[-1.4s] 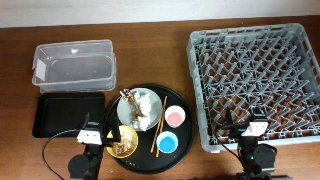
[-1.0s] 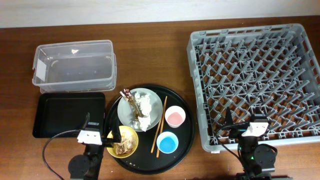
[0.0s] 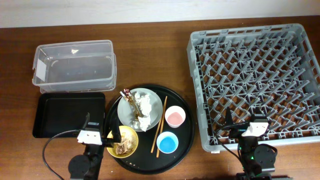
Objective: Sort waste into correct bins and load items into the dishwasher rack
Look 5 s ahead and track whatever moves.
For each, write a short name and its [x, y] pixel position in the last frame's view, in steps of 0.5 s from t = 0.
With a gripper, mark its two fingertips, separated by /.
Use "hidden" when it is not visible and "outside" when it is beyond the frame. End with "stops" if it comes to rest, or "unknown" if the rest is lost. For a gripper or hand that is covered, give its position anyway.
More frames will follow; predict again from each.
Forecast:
gold-brown wrapper: [131, 103] [131, 105] [131, 107] [127, 105] [107, 83] [93, 71] [90, 73] stops
large crumpled white tissue: [143, 104] [143, 104] [143, 104] [143, 104] [143, 104] [128, 90] [103, 69] [100, 68] [98, 67] stops
small crumpled white tissue: [142, 123] [142, 123] [142, 123] [142, 123] [142, 123] [141, 122] [133, 112] [117, 92] [101, 72] [95, 64] [95, 64]
robot's left gripper: [90, 114]/[117, 116] [89, 116]/[116, 117] [108, 99]/[132, 98] [131, 110]/[131, 110] [88, 61]/[100, 56] [140, 105]/[147, 105] [74, 60]/[97, 51] [132, 120]/[146, 122] [94, 57]/[97, 56] [120, 130]/[139, 129] [137, 139]/[140, 139]
robot's right gripper: [229, 108]/[255, 108] [232, 108]/[260, 109] [230, 116]/[258, 117] stops

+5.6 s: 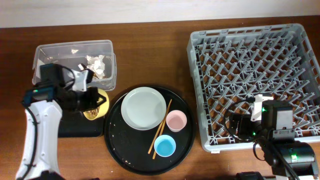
yellow bowl: [95, 104] [87, 96] [86, 95] [134, 96] [140, 103] stops
food scraps and rice: [94, 109] [88, 116] [86, 117] [86, 115] [86, 112] [86, 112] [86, 112] [86, 112] hidden hidden [86, 112]
blue cup: [165, 145] [165, 145] [165, 145] [165, 145] [165, 145] [174, 128] [183, 110] [200, 100] [226, 100] [245, 100] [239, 103]
robot's left gripper: [108, 101]/[108, 101] [81, 88]/[81, 88] [81, 88]/[81, 88] [139, 98]/[139, 98] [144, 110]/[157, 114] [158, 145]/[158, 145] [155, 86]/[155, 86] [188, 102]/[188, 102] [125, 110]/[131, 108] [102, 116]/[113, 115] [155, 108]/[167, 111]
robot's right gripper: [230, 117]/[258, 118] [230, 117]/[258, 118] [230, 117]/[258, 118] [230, 117]/[258, 119] [230, 117]/[258, 119] [230, 117]/[258, 119] [200, 107]/[218, 105] [187, 105]/[188, 99] [214, 96]/[226, 95] [239, 100]/[256, 103] [237, 96]/[261, 100]

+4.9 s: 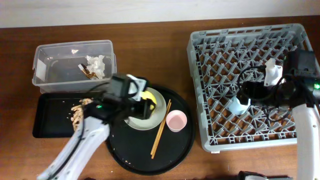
yellow bowl: [141, 104] [141, 104] [141, 104] [141, 104] [141, 104] [141, 104] [141, 104] [141, 104] [191, 49] [247, 42] [239, 47]
pink cup: [176, 121] [161, 107] [164, 100] [167, 93] [223, 84] [241, 79] [238, 78] stops
robot's left gripper: [137, 102]/[149, 105] [152, 107]/[152, 107] [159, 90]/[159, 90] [165, 93]/[165, 93] [118, 104]/[128, 102] [109, 107]/[120, 104] [82, 126]/[101, 117] [63, 137]/[86, 121] stops
robot's right gripper: [238, 95]/[262, 100] [235, 94]/[261, 99] [168, 103]/[171, 91] [167, 101]/[168, 93] [217, 91]/[231, 90] [233, 74]/[253, 79] [199, 76]/[221, 73] [152, 109]/[161, 107] [209, 50]/[209, 50] [254, 44]/[254, 44] [253, 46]/[253, 46]

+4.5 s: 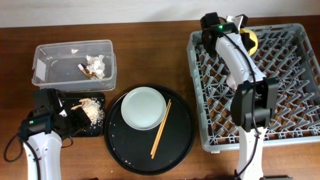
yellow bowl: [247, 42] [239, 47] [231, 52] [223, 57] stops
wooden chopstick: [162, 130] [162, 130] [162, 130] [162, 130] [164, 130] [167, 129] [171, 129] [179, 123] [201, 100] [206, 110] [206, 110]
robot's right gripper: [254, 44]/[254, 44] [253, 46]/[253, 46] [225, 60]/[251, 62] [165, 118]/[187, 115] [158, 140]/[178, 138] [169, 134]/[189, 133] [165, 132]/[185, 131] [177, 134]/[177, 134] [209, 96]/[210, 96] [207, 102]/[218, 100] [158, 128]/[171, 123]

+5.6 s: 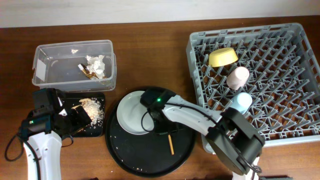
wooden chopstick: [167, 126] [214, 99] [207, 109] stops
grey plate: [139, 113] [139, 113] [139, 113] [142, 112] [154, 109] [195, 71] [209, 65] stops
robot's left gripper: [64, 136]/[86, 119] [64, 136]/[86, 120] [64, 136]/[86, 119] [64, 136]/[86, 119] [63, 136]/[86, 119] [63, 135]/[86, 119] [63, 135]/[86, 119] [91, 122]/[116, 117] [82, 129]/[112, 130] stops
robot's right gripper: [168, 133]/[168, 133] [216, 103]/[217, 102] [208, 101]/[218, 100] [158, 113]/[174, 110] [172, 114]/[172, 114] [255, 59]/[255, 60] [217, 70]/[220, 71] [220, 90]/[245, 89] [227, 120]/[255, 115] [221, 112]/[250, 103] [217, 111]/[243, 107]

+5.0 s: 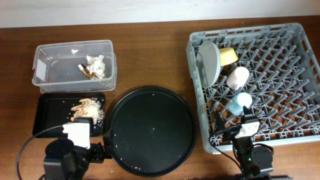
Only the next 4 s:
robot's left gripper: [83, 129]/[112, 130] [83, 130]/[112, 131] [87, 112]/[114, 114] stops

